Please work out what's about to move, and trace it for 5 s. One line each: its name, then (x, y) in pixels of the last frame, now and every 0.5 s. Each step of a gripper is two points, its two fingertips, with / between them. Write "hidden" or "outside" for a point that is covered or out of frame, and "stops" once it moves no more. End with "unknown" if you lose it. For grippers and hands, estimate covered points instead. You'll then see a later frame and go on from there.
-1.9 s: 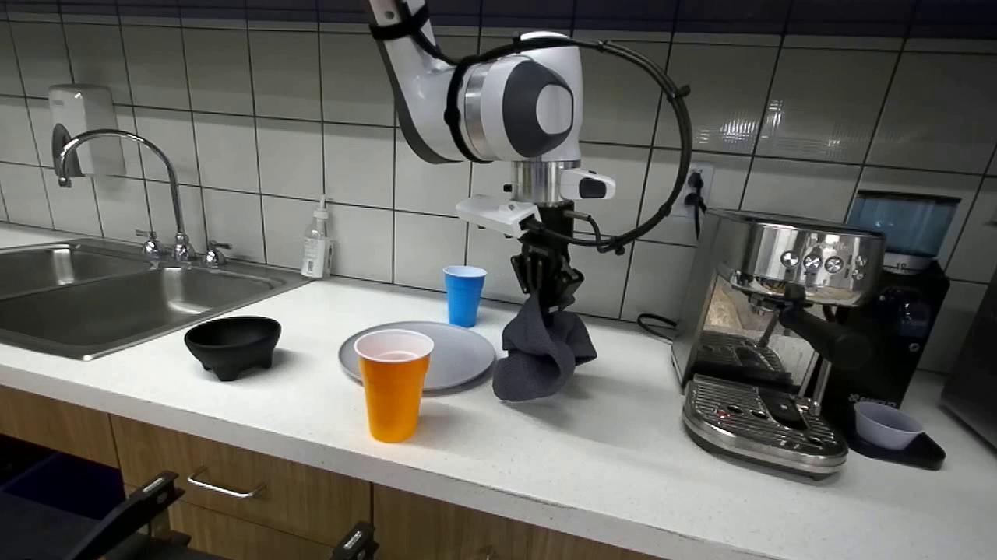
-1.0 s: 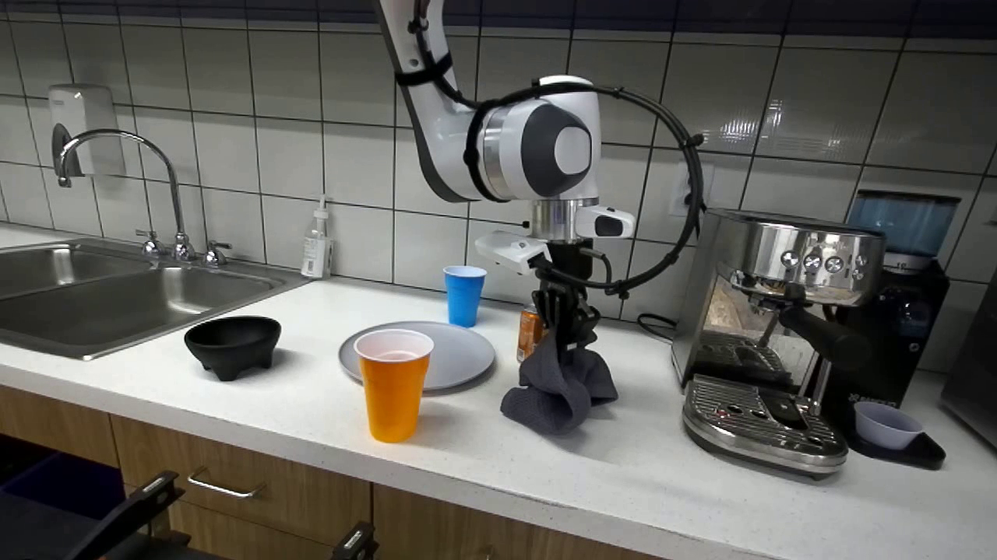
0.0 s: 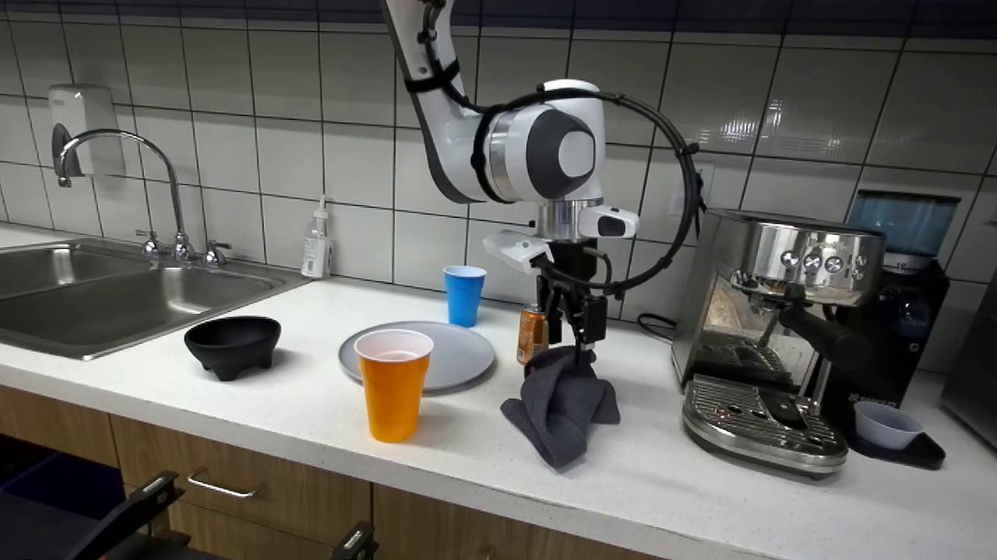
gripper: (583, 365)/(555, 347) (578, 337)/(543, 317) (543, 315)/(510, 297) (509, 303)/(477, 286) (486, 286)/(459, 269) (473, 280)/(454, 262) (478, 285)/(463, 267) (478, 292)/(464, 276) (477, 292)/(464, 278) (476, 293)/(470, 287) (473, 291)/(473, 290)

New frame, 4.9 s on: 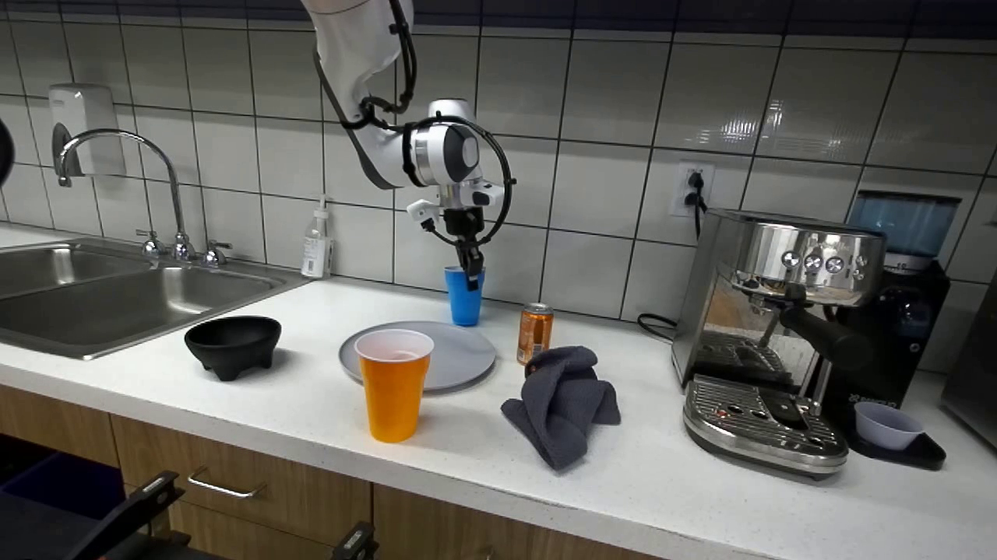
blue plastic cup: (464, 294) (463, 288) (456, 289) (447, 292) (437, 298) (430, 305) stops
gripper: (473, 291)/(473, 290) (472, 286)/(472, 285) (467, 276)/(467, 276) (459, 283)/(458, 283) (448, 294)/(448, 294) (437, 302)/(437, 301) (439, 304)/(433, 298) (446, 297)/(429, 282) (443, 287)/(425, 269) (444, 289)/(423, 270) (447, 296)/(423, 278)

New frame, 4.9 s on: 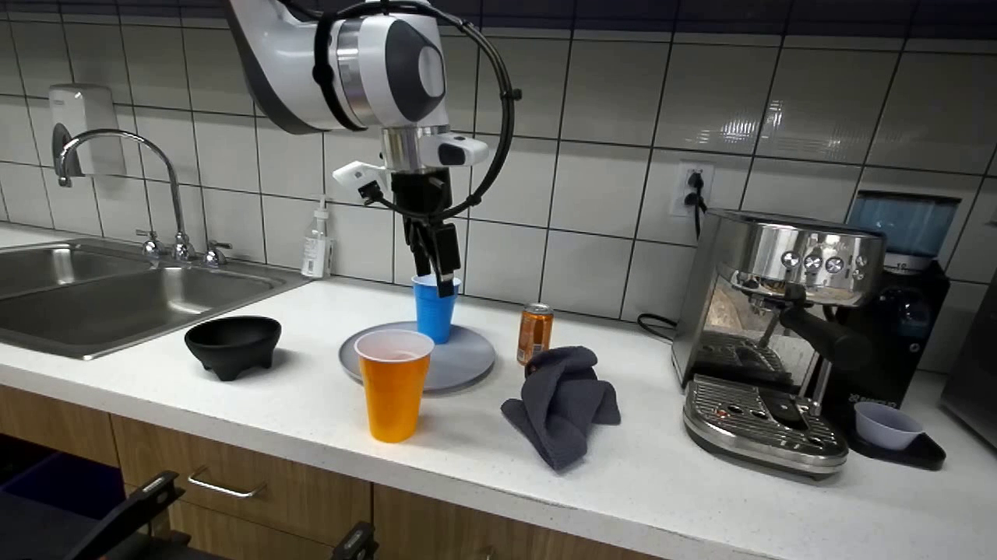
gripper: (447, 295)/(423, 277) (433, 307)/(414, 285) (419, 316)/(404, 290) (426, 309)/(413, 282) (421, 310)/(409, 284) (406, 314)/(393, 290) (394, 327)/(381, 303) (397, 334)/(385, 311) (395, 344)/(383, 321) (397, 349)/(389, 333) (399, 345)/(398, 343)

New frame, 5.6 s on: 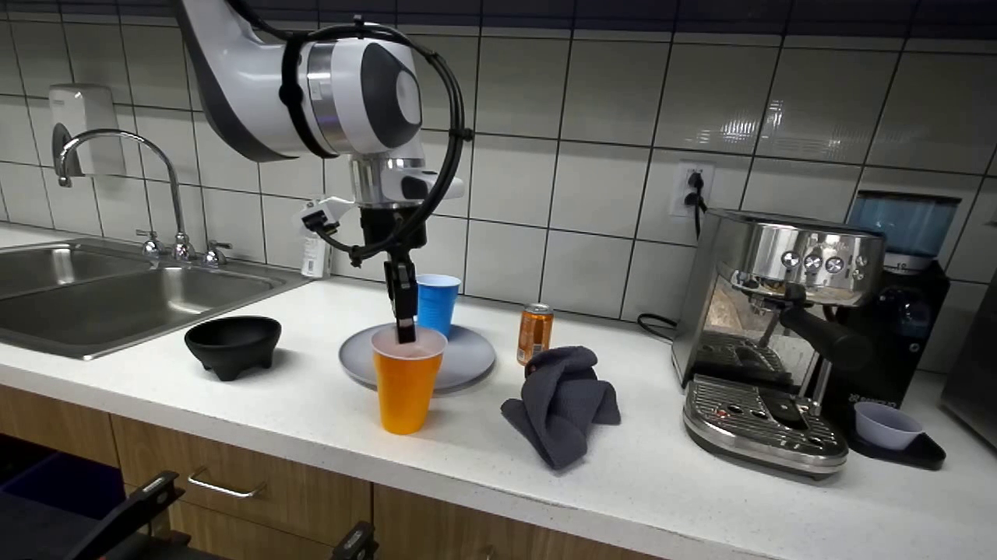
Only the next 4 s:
orange plastic cup: (407, 376) (402, 362) (396, 344) (388, 325) stops
gripper: (407, 342)/(406, 341) (404, 329)/(403, 328) (392, 312)/(392, 311) (385, 292)/(384, 291) (387, 294)/(386, 293) (391, 299)/(390, 298) (400, 303)/(391, 293) (402, 297)/(386, 281) (410, 283)/(392, 267)

